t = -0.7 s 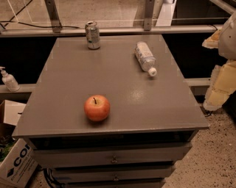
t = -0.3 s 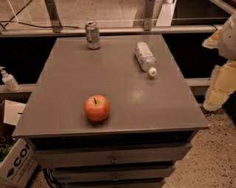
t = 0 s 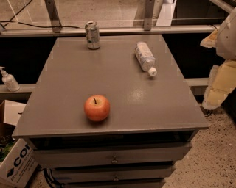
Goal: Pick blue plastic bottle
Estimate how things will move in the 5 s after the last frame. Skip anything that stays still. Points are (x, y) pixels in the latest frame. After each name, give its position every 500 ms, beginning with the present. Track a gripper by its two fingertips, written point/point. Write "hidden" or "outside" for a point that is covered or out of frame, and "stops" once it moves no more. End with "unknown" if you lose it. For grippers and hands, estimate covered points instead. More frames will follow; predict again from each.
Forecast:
robot gripper: (201, 44)/(207, 108) (185, 41)/(194, 94) (168, 35)/(183, 80) (155, 30)/(176, 70) (147, 29)/(175, 66) (143, 29)/(174, 66) (136, 31)/(174, 61) (132, 33)/(177, 54) (136, 34)/(181, 47) (136, 38)/(180, 50) (135, 49)/(180, 57)

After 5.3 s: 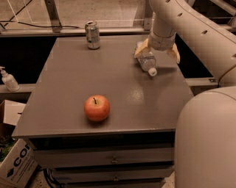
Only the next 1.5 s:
clear plastic bottle with white cap: (145, 58) (155, 59) (156, 59) (151, 58)
robot gripper: (135, 57)/(178, 63) (140, 66)/(172, 69) (145, 67)/(169, 69) (141, 66)/(163, 67)

